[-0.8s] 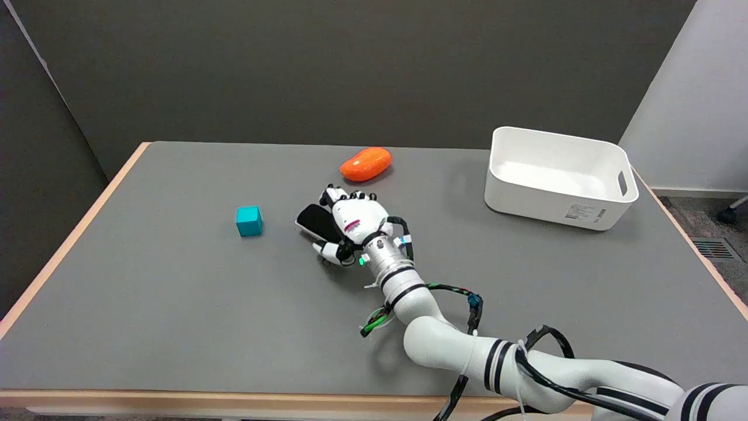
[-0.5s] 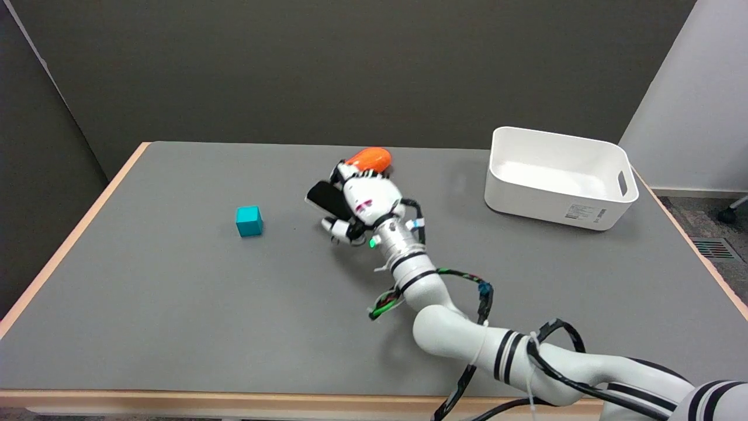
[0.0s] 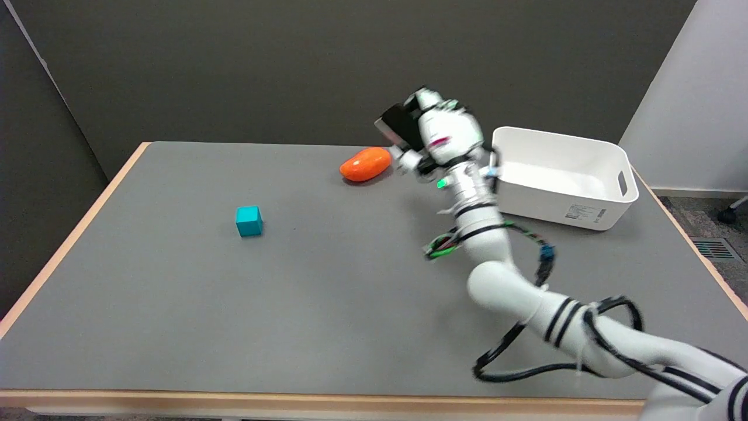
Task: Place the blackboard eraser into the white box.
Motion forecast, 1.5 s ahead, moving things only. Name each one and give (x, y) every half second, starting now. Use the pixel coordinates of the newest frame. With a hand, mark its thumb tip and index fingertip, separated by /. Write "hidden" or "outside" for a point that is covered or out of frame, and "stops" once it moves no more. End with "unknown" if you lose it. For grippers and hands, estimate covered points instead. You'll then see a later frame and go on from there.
black blackboard eraser: (403, 130) (496, 127) (567, 138) (554, 194)
white robot hand: (394, 150)/(409, 103) (485, 143)/(505, 100) (554, 140)/(586, 101) (542, 150)/(602, 110)

